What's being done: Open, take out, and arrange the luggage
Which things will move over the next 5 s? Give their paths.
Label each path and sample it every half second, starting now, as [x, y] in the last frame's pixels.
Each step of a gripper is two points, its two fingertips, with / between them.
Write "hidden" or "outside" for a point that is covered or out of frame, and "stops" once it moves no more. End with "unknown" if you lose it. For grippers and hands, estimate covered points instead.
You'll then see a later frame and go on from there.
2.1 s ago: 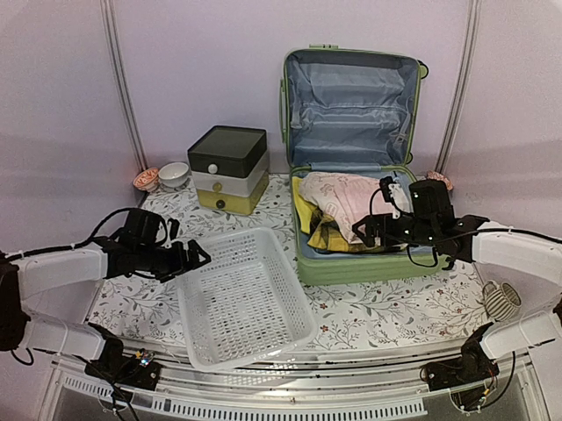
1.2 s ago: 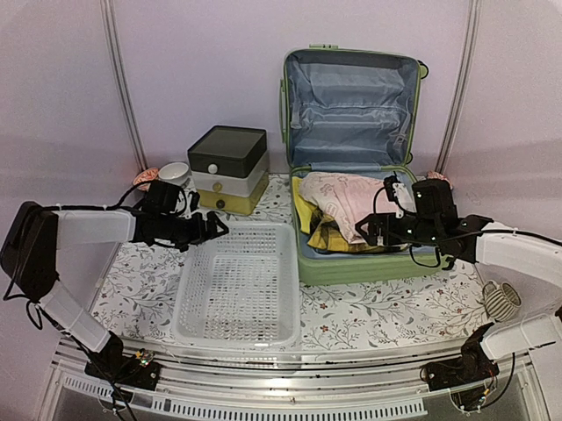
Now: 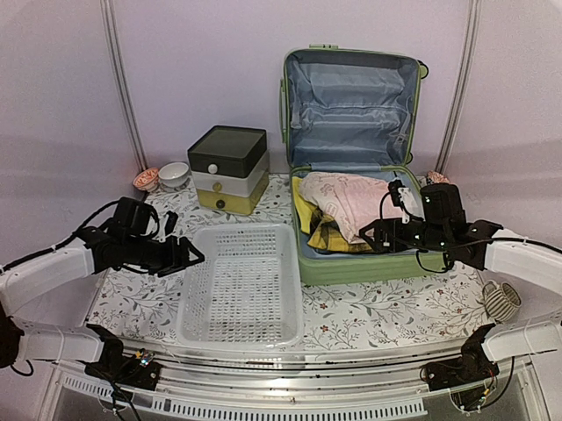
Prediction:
white perforated plastic basket: [241, 285] [241, 285] [239, 282] [238, 267] [238, 261] stops
robot's left gripper: [188, 266]/[205, 259] [190, 267]/[200, 263] [191, 265]/[194, 263] [184, 254]/[187, 252] [175, 243]/[199, 229] [164, 239]/[189, 231] [157, 244]/[184, 237] [157, 242]/[186, 239] [163, 240]/[190, 238] [166, 237]/[191, 233] [185, 223]/[203, 216]
robot's right gripper: [360, 233]/[387, 229] [361, 232]/[388, 229] [363, 230]/[390, 226] [365, 231]/[392, 228] [379, 246]/[406, 241] [391, 256]/[419, 255] [392, 260]/[418, 259] [389, 265]/[416, 263] [388, 263]/[415, 262] [388, 215]/[416, 217] [365, 204]/[392, 202]

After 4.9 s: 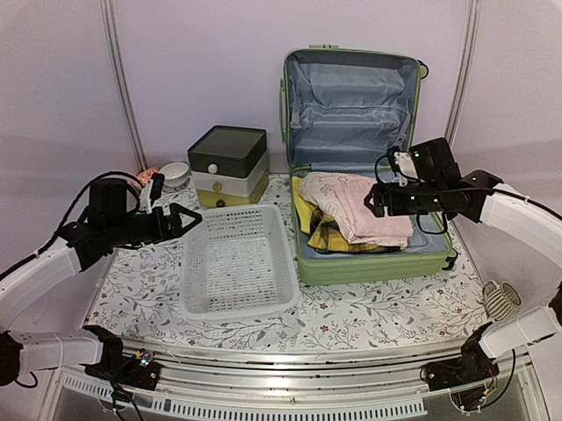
plain pink towel: [372, 212] [372, 212] [372, 212] [372, 212] [370, 211] [357, 212] [345, 213] [338, 224] stops
robot's left gripper: [183, 225]/[202, 218] [193, 220]/[209, 213] [198, 228]/[213, 221] [199, 226]/[213, 220] [204, 230]/[218, 224] [226, 230]/[241, 224] [261, 228]/[277, 220] [286, 226]/[301, 216] [300, 233]/[312, 223] [302, 232]/[316, 221] [304, 230]/[317, 219]
robot's right gripper: [366, 201]/[395, 200] [348, 210]/[371, 205] [341, 210]/[364, 207] [344, 206]/[358, 205] [350, 204]/[352, 204] [328, 202]/[329, 202] [318, 207]/[320, 207] [307, 211]/[322, 209] [336, 196]/[352, 195] [345, 196]/[361, 196] [353, 196]/[368, 196]

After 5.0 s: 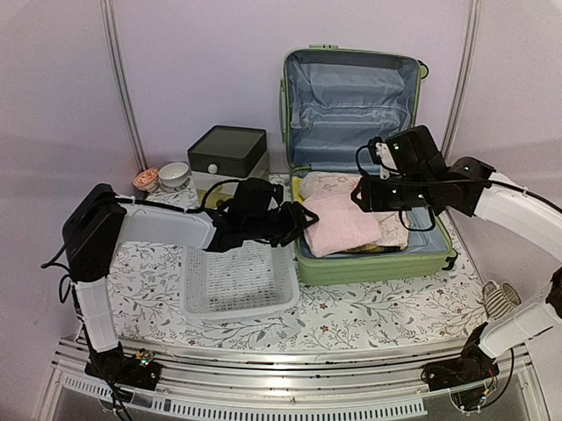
plain pink towel: [339, 223] [325, 224] [298, 227] [272, 230] [255, 244] [239, 257] [235, 260] stops
robot's left gripper: [304, 230]/[317, 219] [312, 227]/[313, 226] [304, 206]/[306, 206] [244, 219]/[245, 218] [221, 251]/[222, 250] [219, 249]/[221, 248] [203, 245]/[224, 244] [196, 227]/[229, 225] [229, 224]/[229, 224] [234, 244]/[235, 244] [250, 245]/[267, 246]
robot's right gripper: [353, 196]/[368, 196] [363, 196]/[378, 196] [363, 197]/[378, 198] [362, 199]/[378, 199] [360, 200]/[375, 200] [360, 200]/[375, 200] [360, 208]/[375, 208] [360, 208]/[375, 208] [362, 208]/[377, 208] stops

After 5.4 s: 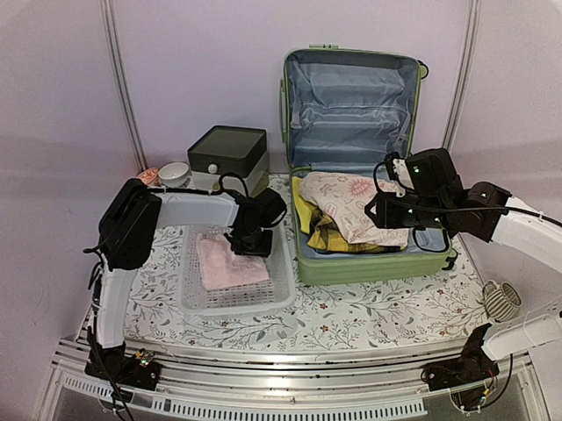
robot's left gripper: [246, 251]/[260, 253] [247, 252]/[247, 252] [256, 248]/[256, 248] [255, 246]/[271, 250] [238, 214]/[270, 217] [235, 219]/[240, 219] [236, 225]/[241, 226] [234, 225]/[241, 226] [233, 220]/[240, 223] [224, 228]/[231, 230] [223, 233]/[230, 235]
robot's right gripper: [366, 209]/[381, 209] [367, 208]/[382, 209] [367, 208]/[382, 208] [367, 208]/[383, 209] [367, 209]/[383, 208] [367, 209]/[383, 208] [367, 209]/[383, 209] [364, 213]/[381, 213] [362, 221]/[389, 223] [357, 227]/[390, 232] [361, 227]/[394, 231]

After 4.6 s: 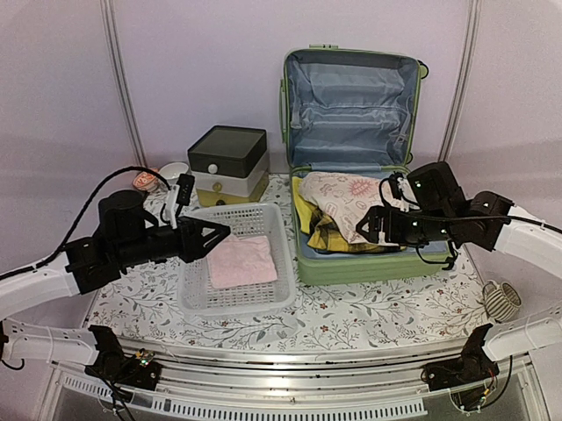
cream garment with pink print: [355, 207] [355, 207] [355, 207] [355, 207] [355, 207] [356, 207] [357, 206] [347, 212] [340, 219] [339, 227] [338, 234]
robot's left gripper: [223, 228]/[229, 230] [223, 233]/[230, 235] [227, 231]/[235, 233] [229, 230]/[238, 232] [230, 227]/[238, 229] [230, 225]/[238, 227] [233, 227]/[242, 228] [252, 236]/[269, 229] [281, 232]/[296, 211] [289, 223]/[299, 199] [292, 224]/[300, 204]
robot's right gripper: [357, 228]/[390, 233] [361, 228]/[394, 231] [345, 226]/[374, 218] [342, 226]/[366, 214] [343, 233]/[366, 220] [353, 228]/[356, 227] [352, 217]/[354, 215] [326, 230]/[328, 229] [312, 234]/[314, 233] [305, 244]/[306, 243] [298, 250]/[300, 249]

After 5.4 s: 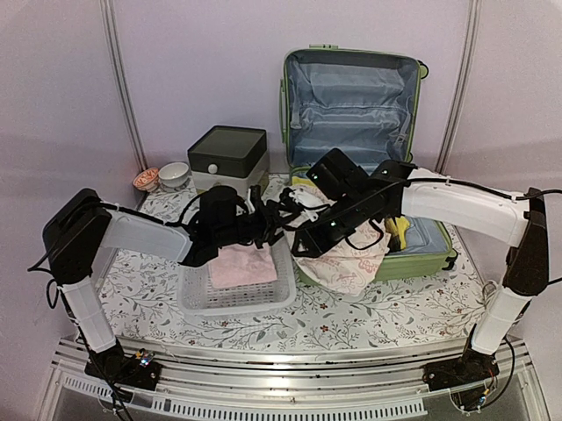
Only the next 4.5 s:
cream garment with pink print: [337, 239] [315, 241] [279, 246] [263, 251] [248, 256] [242, 256] [238, 258] stops
robot's left gripper: [292, 223]/[298, 211] [278, 222]/[280, 220] [239, 235]/[241, 233] [217, 248]/[220, 247] [214, 251]/[217, 251] [210, 247]/[213, 247] [191, 244]/[217, 244] [219, 222]/[219, 222] [228, 253]/[228, 253] [233, 220]/[241, 221]
robot's right gripper: [293, 255]/[301, 249] [300, 231]/[317, 221] [320, 215]/[339, 210] [312, 224]/[331, 218] [310, 230]/[328, 224] [310, 231]/[328, 225] [310, 233]/[328, 227] [311, 232]/[328, 227] [319, 225]/[338, 220] [338, 213]/[360, 209]

